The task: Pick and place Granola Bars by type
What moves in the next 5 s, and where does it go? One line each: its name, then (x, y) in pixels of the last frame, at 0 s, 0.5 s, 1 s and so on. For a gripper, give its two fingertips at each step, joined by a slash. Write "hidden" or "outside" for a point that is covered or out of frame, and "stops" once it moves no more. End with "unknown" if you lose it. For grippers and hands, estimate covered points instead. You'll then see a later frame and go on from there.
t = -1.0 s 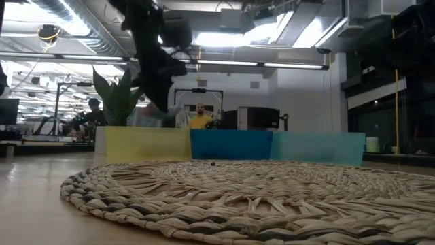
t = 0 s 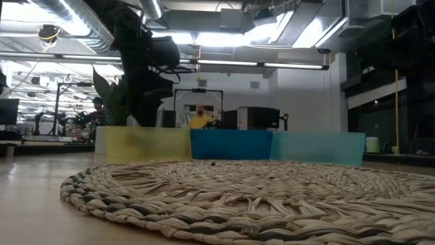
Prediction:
wrapped granola bar: (144, 133) (148, 143) stops
robot's left gripper: (148, 132)/(152, 132) (162, 77)/(170, 68) (154, 28)/(153, 12) (119, 44)/(115, 30) (112, 56)/(104, 48) (116, 61)/(111, 58) stops

